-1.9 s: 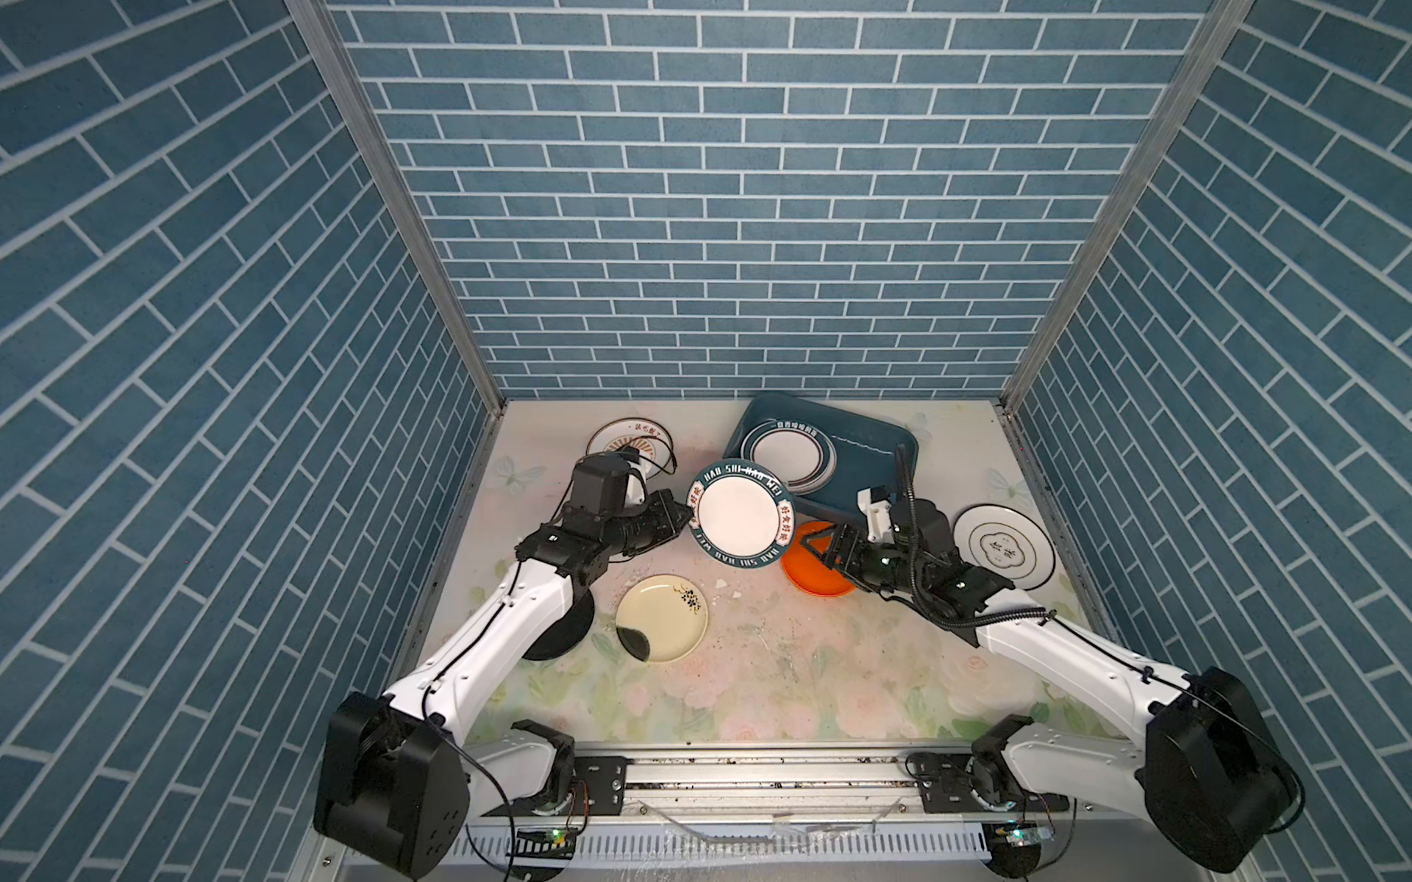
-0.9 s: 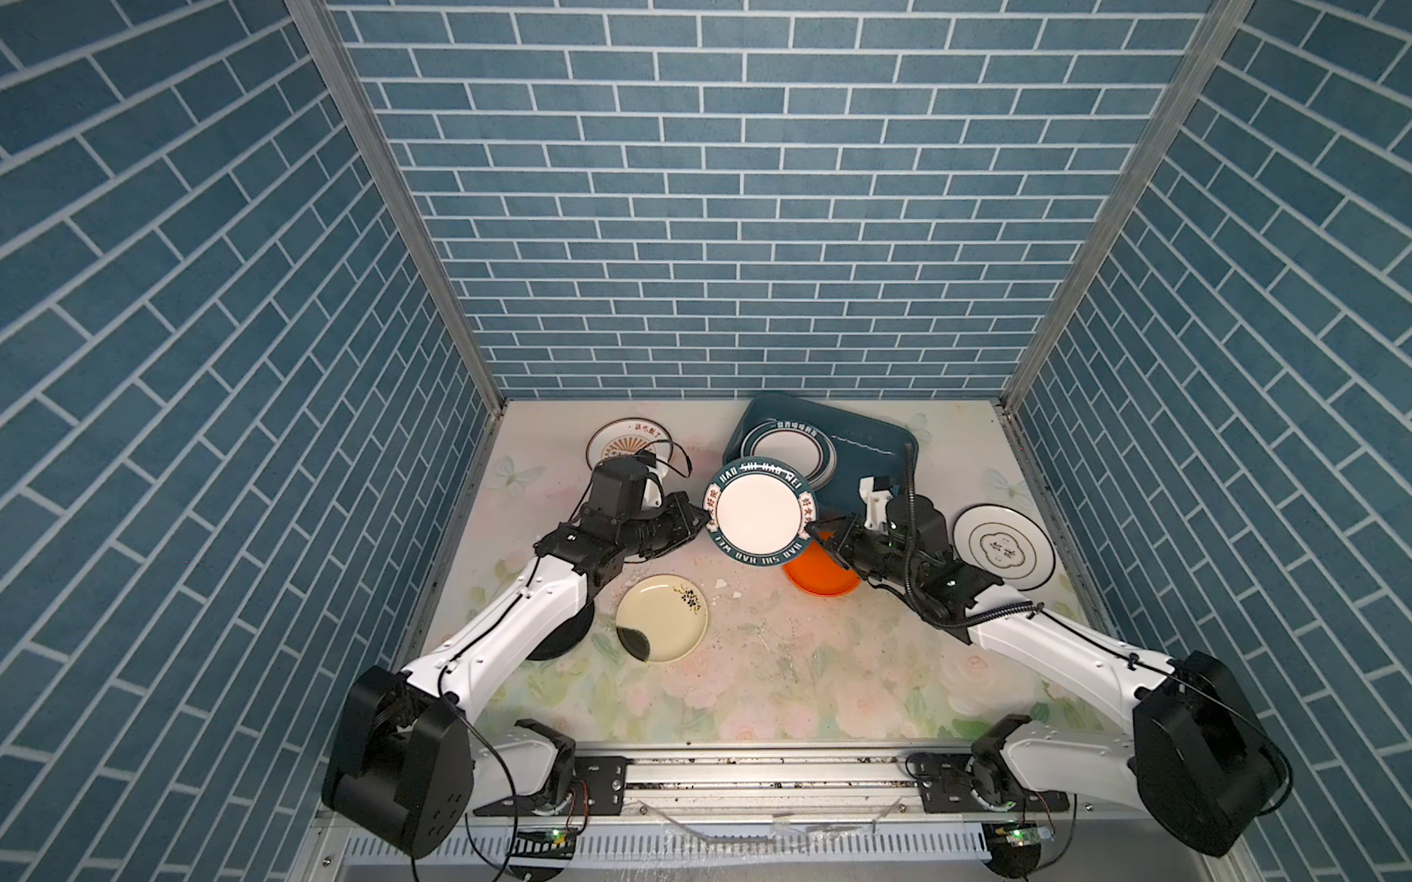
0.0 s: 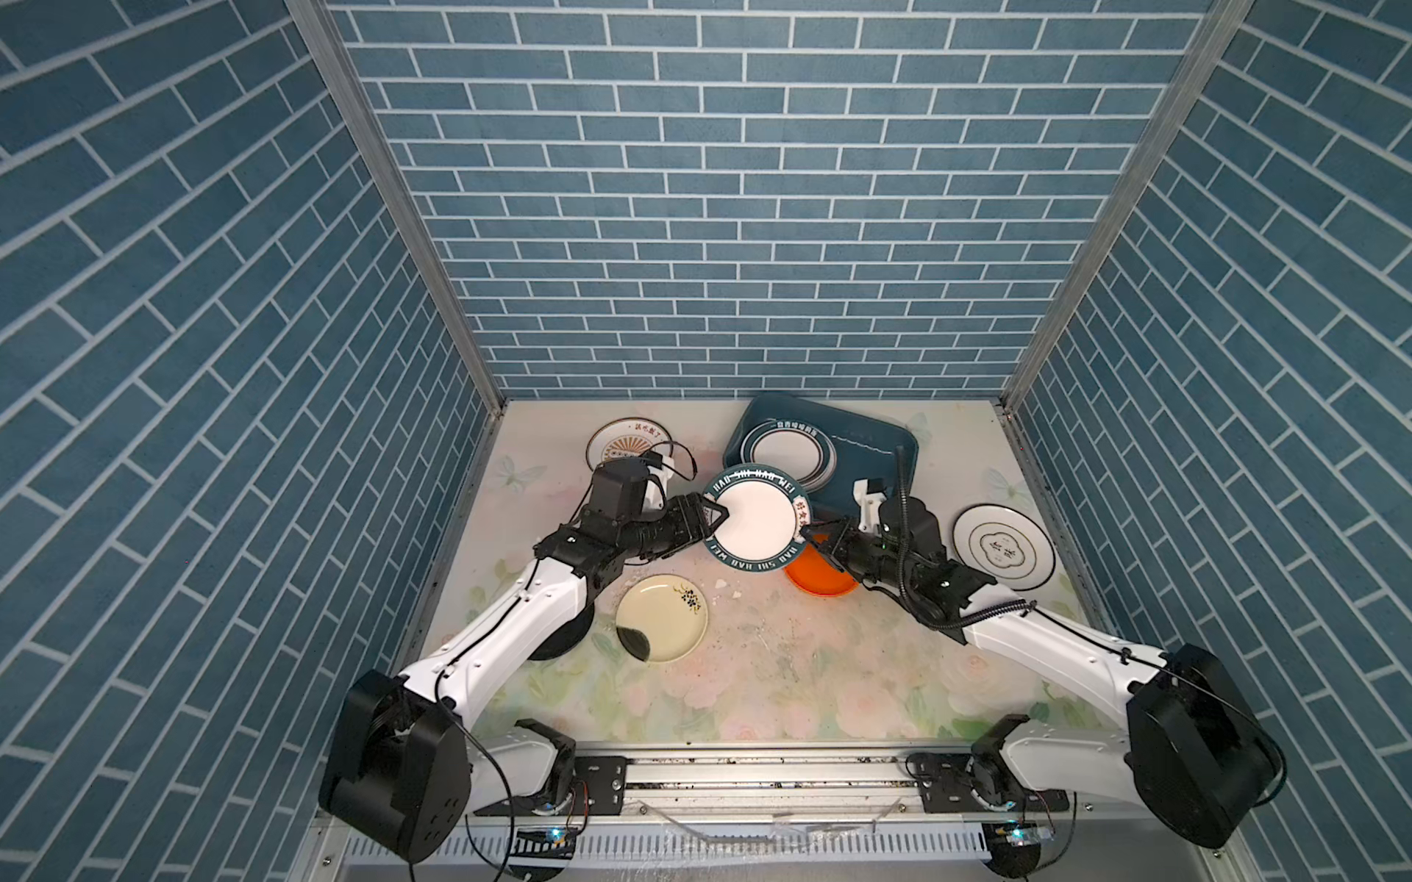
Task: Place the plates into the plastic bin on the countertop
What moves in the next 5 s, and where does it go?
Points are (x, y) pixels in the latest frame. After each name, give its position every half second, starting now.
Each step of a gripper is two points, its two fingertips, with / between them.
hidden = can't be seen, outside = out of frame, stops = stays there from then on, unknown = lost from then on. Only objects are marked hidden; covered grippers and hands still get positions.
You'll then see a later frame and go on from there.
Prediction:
white plate with dark green lettered rim: (757, 518) (753, 504) (771, 459) (790, 441) (789, 451) stops
robot's left gripper: (701, 527)/(728, 513) (683, 515)/(723, 498) (643, 497)/(688, 479) (614, 488)/(655, 462) (618, 467)/(655, 440) (605, 469)/(638, 439) (604, 475)/(635, 444) (605, 476)/(629, 447) (608, 472)/(626, 446) (605, 474)/(624, 447) (590, 472)/(615, 445)
robot's right gripper: (802, 530)/(803, 531) (795, 519)/(796, 521) (816, 463)/(817, 465) (829, 436)/(831, 437) (814, 442)/(833, 456) (841, 431)/(877, 445) (885, 475)/(933, 495) (899, 465)/(947, 486) (897, 469)/(945, 490) (892, 474)/(939, 495) (888, 473)/(934, 493)

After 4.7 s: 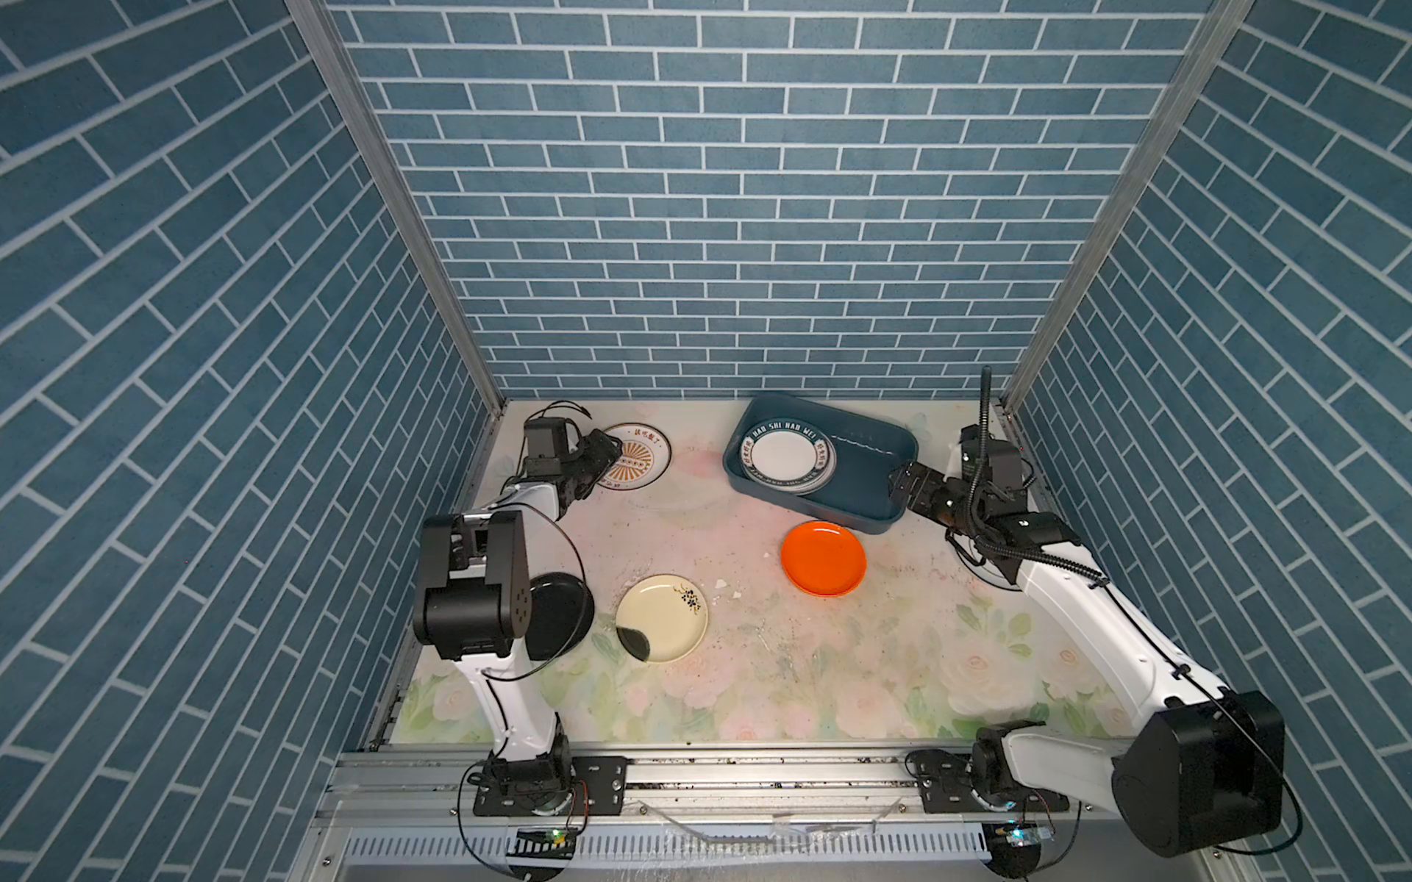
white plate with orange sunburst: (629, 456) (629, 456) (632, 454) (634, 449) (636, 450) (650, 466) (680, 480) (717, 501) (783, 523) (810, 514) (808, 516)
robot's left gripper: (597, 468)/(619, 441) (594, 480)/(618, 454) (600, 480)/(619, 459) (600, 473)/(606, 466) (601, 458)/(603, 456) (602, 470)/(604, 468) (631, 482)/(632, 480) (670, 506)/(672, 504) (734, 517)/(736, 516) (762, 507)/(764, 506) (741, 513)/(780, 498)
robot's right gripper: (889, 475)/(936, 496) (889, 471)/(935, 492) (891, 475)/(937, 496) (892, 477)/(937, 498) (887, 485)/(928, 509) (882, 502)/(916, 528) (872, 518)/(897, 546) (868, 503)/(887, 532) (841, 506)/(858, 532) (838, 525)/(849, 537) (844, 526)/(845, 527)

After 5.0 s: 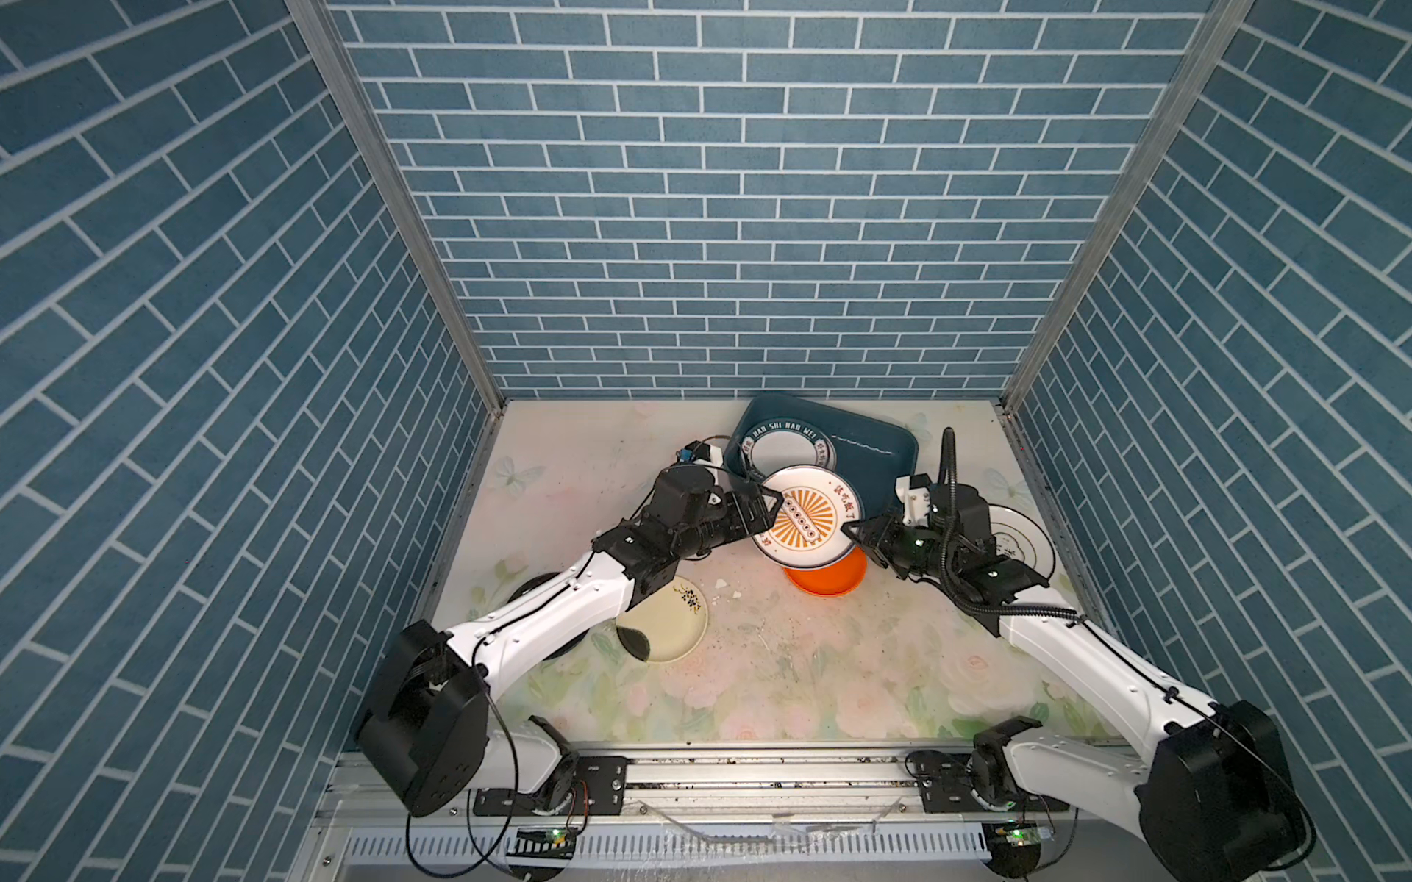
white plate with orange sunburst: (808, 516) (799, 470) (783, 446) stops
robot's left gripper: (738, 512)/(780, 497) (677, 490)/(728, 477) (636, 488)/(686, 471) (640, 487)/(690, 473) (642, 496)/(689, 482) (645, 518)/(690, 504) (645, 525)/(688, 511) stops
robot's right gripper: (844, 527)/(845, 528) (835, 477)/(837, 478) (809, 443)/(810, 444) (797, 430)/(833, 457) (849, 430)/(892, 456) (903, 525)/(947, 557) (924, 551)/(965, 588) (945, 568)/(984, 611) (972, 570)/(1001, 611) (996, 576)/(1013, 608) (1009, 573)/(1023, 603)

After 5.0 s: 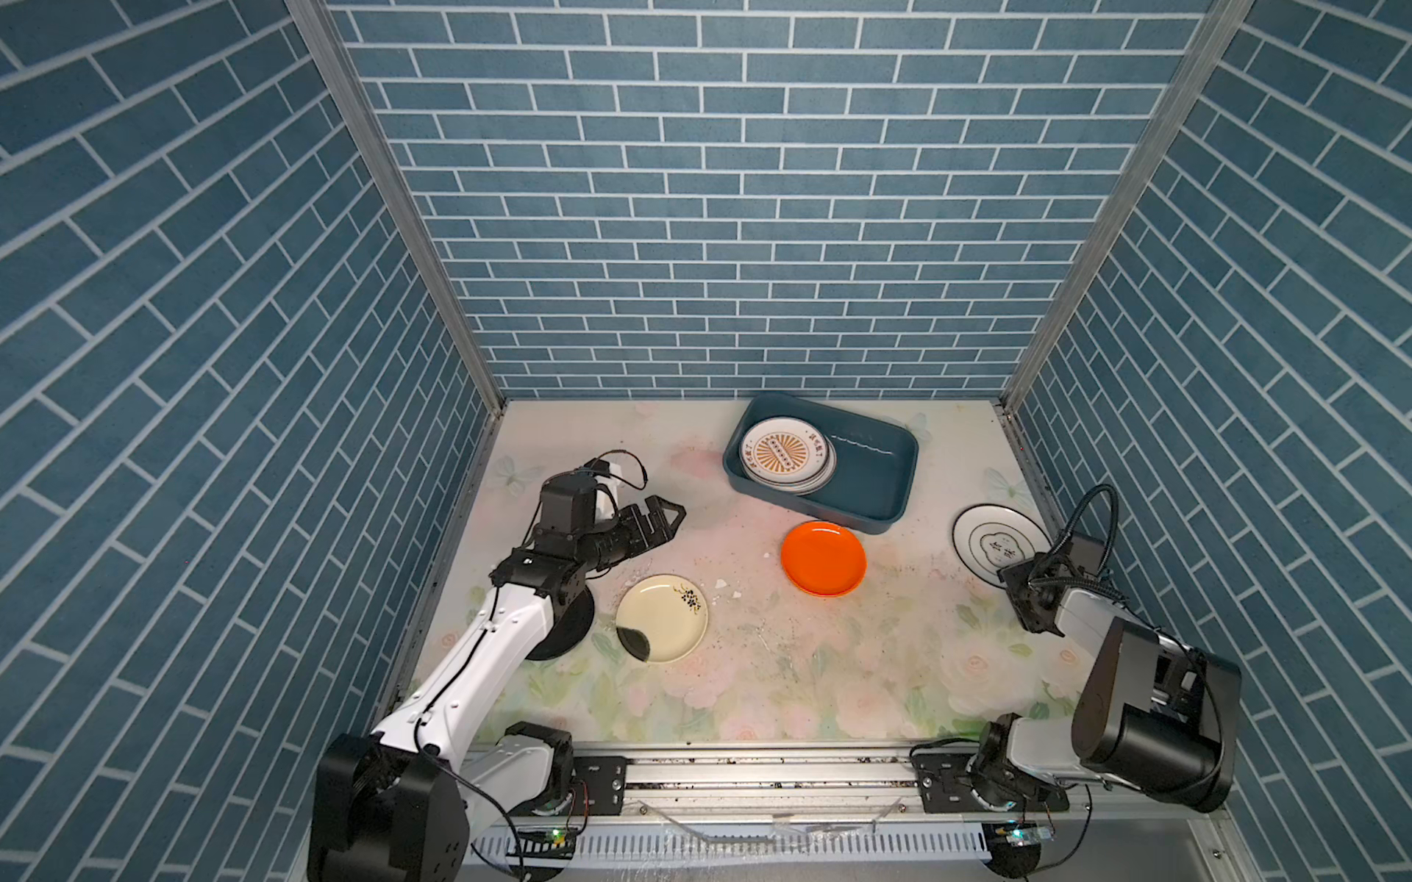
white plate with thin dark rings: (1004, 545) (993, 529) (973, 518) (970, 523) (961, 518) (949, 506) (925, 488) (860, 455) (808, 440) (790, 444) (784, 447)
robot's right gripper: (1008, 574)/(1023, 604) (1005, 556)/(1012, 572) (999, 552)/(1001, 556) (999, 548)/(1000, 551) (1000, 569)/(1001, 571) (1015, 555)/(1017, 558) (967, 510)/(968, 512) (895, 472)/(897, 474) (843, 443)/(844, 444) (815, 438)/(832, 450) (812, 459)/(852, 482)

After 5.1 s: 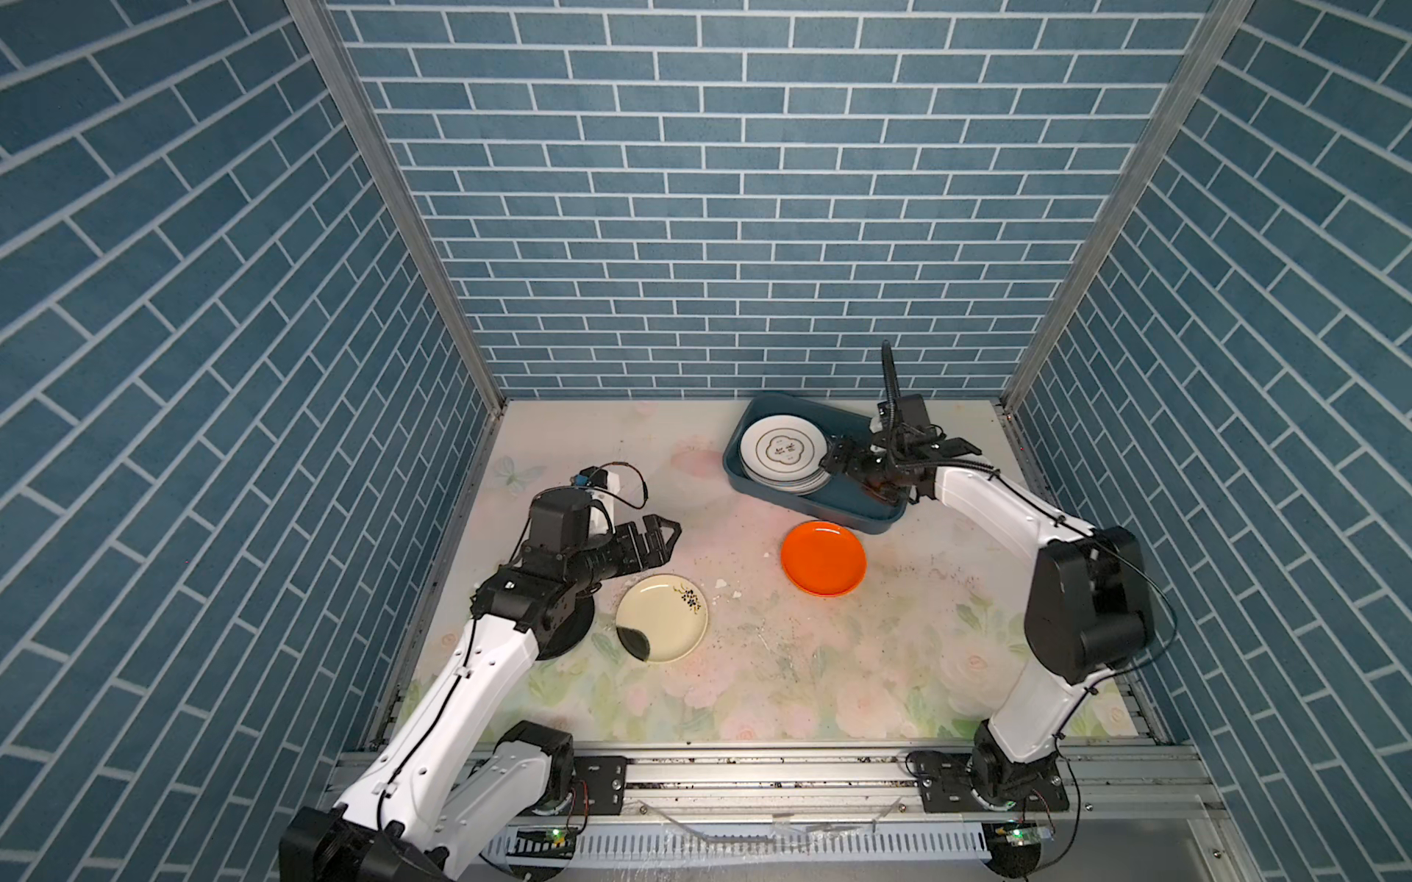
black plate: (547, 615) (547, 615) (547, 615) (547, 615) (547, 615) (547, 615) (547, 615) (547, 615) (556, 598) (579, 571) (599, 554)
robot's left gripper: (633, 540)/(679, 529) (606, 568)/(656, 555) (605, 591)/(654, 572) (602, 612)/(648, 587) (588, 630)/(636, 601) (521, 655)/(569, 609) (534, 679)/(571, 626) (542, 666)/(571, 615) (534, 639)/(567, 590) (546, 592)/(573, 557) (562, 569)/(575, 551)
robot's right gripper: (821, 463)/(863, 487) (871, 540)/(916, 561) (863, 568)/(904, 583) (856, 580)/(892, 595) (855, 582)/(889, 597) (856, 583)/(890, 598) (858, 592)/(892, 607) (859, 595)/(894, 611) (862, 597)/(897, 614) stops

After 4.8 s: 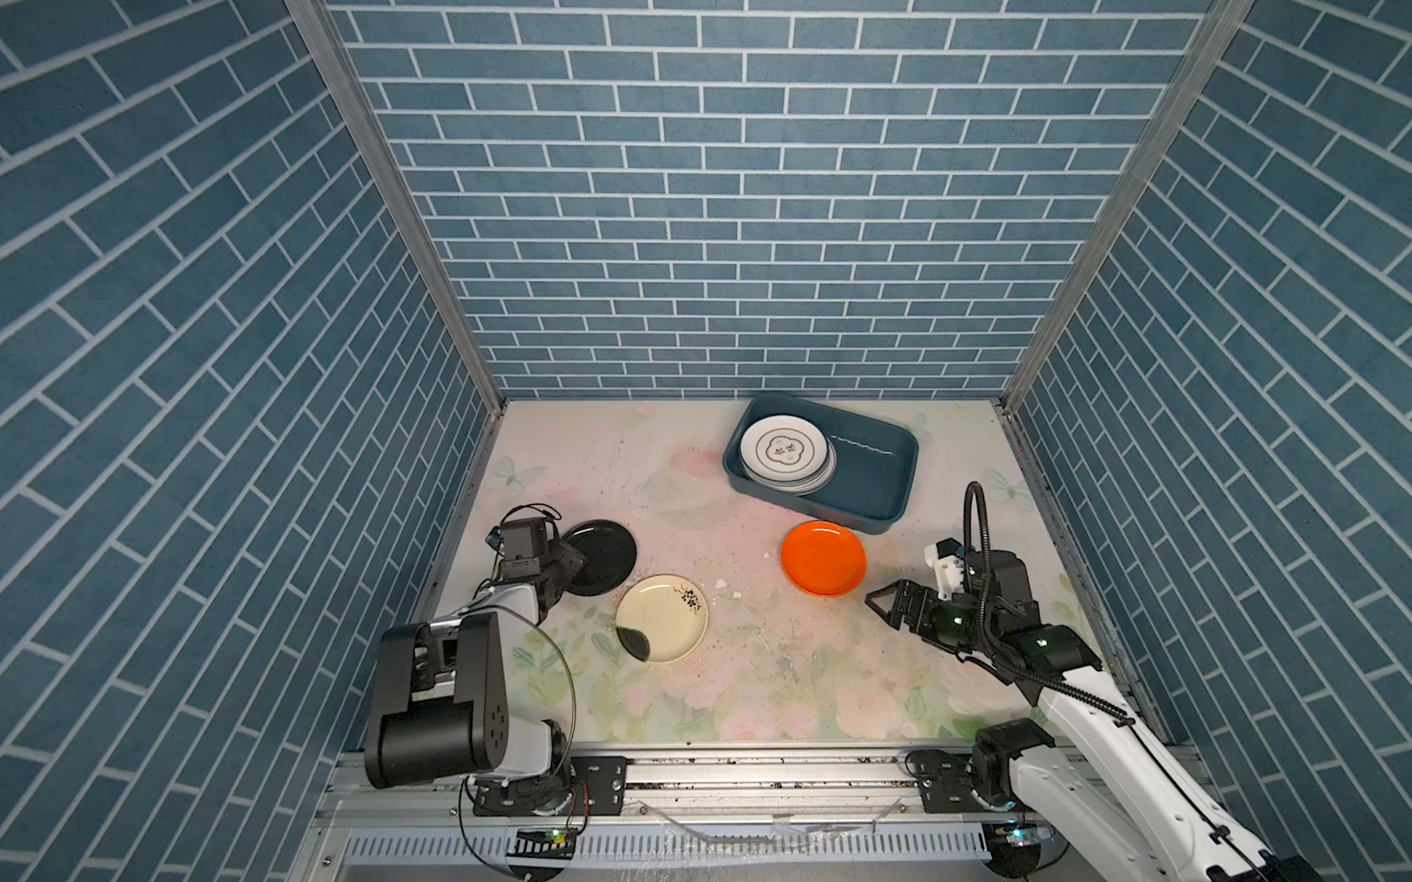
black plate: (593, 558) (607, 549) (604, 542) (613, 533) (667, 522) (716, 528) (765, 534) (792, 537) (788, 532) (786, 489) (792, 434)
robot's left gripper: (557, 578)/(575, 553) (566, 562)/(574, 552) (573, 557)/(575, 553) (574, 554)/(576, 551) (637, 529)/(640, 527) (706, 529)/(709, 528) (747, 532)/(750, 531) (744, 537)/(748, 536) (713, 536)/(759, 522) (660, 524)/(706, 502) (608, 540)/(659, 518)
robot's right gripper: (868, 599)/(904, 617) (869, 599)/(905, 617) (870, 598)/(906, 616) (866, 591)/(899, 609) (853, 565)/(874, 584) (833, 549)/(850, 564) (825, 554)/(832, 559) (820, 548)/(821, 549) (820, 547)/(822, 548) (811, 511)/(813, 513) (817, 442)/(819, 444)

